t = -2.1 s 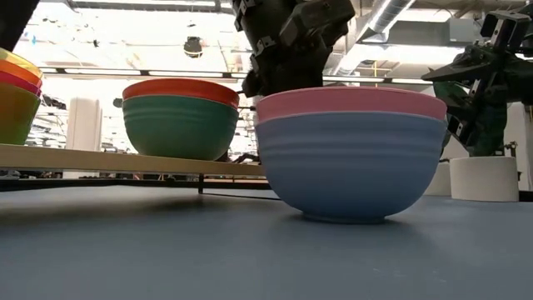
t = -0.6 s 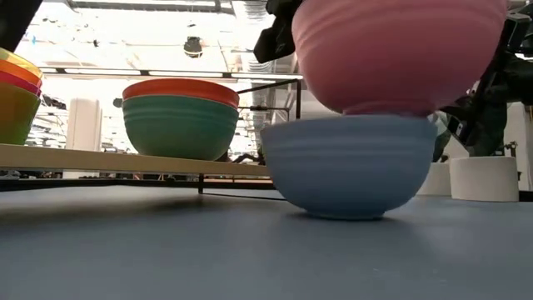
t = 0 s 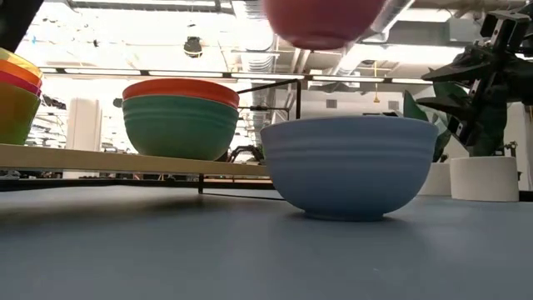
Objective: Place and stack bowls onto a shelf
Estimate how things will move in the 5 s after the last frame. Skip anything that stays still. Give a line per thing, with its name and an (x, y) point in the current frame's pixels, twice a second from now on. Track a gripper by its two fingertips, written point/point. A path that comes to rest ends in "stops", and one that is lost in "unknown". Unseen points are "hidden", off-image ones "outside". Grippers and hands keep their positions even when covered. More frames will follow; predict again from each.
pink bowl: (324, 7) (220, 8) (201, 48) (182, 88) (182, 98) stops
blue bowl: (349, 166) (349, 166) (349, 166) (349, 166) (349, 166) (349, 166) (349, 166) (349, 166) (349, 166) (349, 158) (351, 117)
robot's left gripper: (301, 6)/(301, 6) (206, 5)/(206, 5) (172, 56)/(172, 56) (160, 91)/(160, 91) (164, 92)/(171, 88) (197, 38)/(210, 22) outside (340, 21)/outside (336, 89)/(326, 79) (307, 160)/(298, 164) (349, 109)/(349, 109)

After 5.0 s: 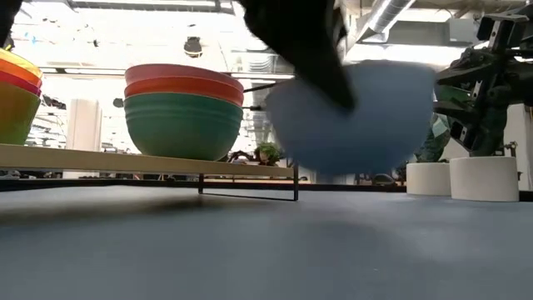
blue bowl: (351, 117) (359, 10) (212, 3) (179, 22) (184, 32) (188, 43) (190, 54) (185, 63) (191, 61) (190, 64) (189, 67)
robot's left gripper: (349, 109)/(349, 109) (356, 0)/(356, 0) outside outside (209, 26)/(209, 26) (212, 40)/(212, 40) (212, 46)/(212, 45) (211, 57)/(211, 57) (213, 61)/(217, 55) (211, 57)/(217, 50) (233, 3)/outside

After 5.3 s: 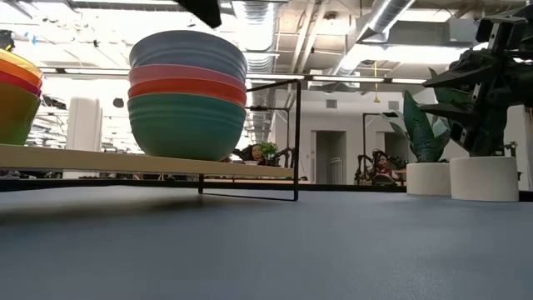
blue bowl: (188, 69) (188, 74) (188, 79) stops
robot's left gripper: (222, 25)/(222, 25) (216, 55)/(216, 55) outside outside outside outside outside (75, 34)/(75, 34) (80, 37)/(80, 37) (84, 30)/(84, 30) (41, 12)/(41, 12)
robot's right gripper: (425, 86)/(421, 109) (425, 86)/(421, 109) (422, 66)/(416, 89) outside outside outside/(444, 4) outside (493, 4)/(458, 20) (480, 45)/(449, 58) (458, 70)/(434, 79) (450, 74)/(429, 81)

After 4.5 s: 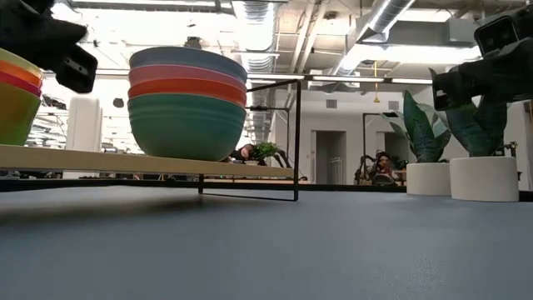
robot's left gripper: (84, 30)/(84, 30) (41, 12)/(41, 12) (96, 50)/(96, 50) (103, 55)/(103, 55) stops
robot's right gripper: (458, 70)/(434, 79) (450, 74)/(429, 81) (446, 76)/(426, 83) stops

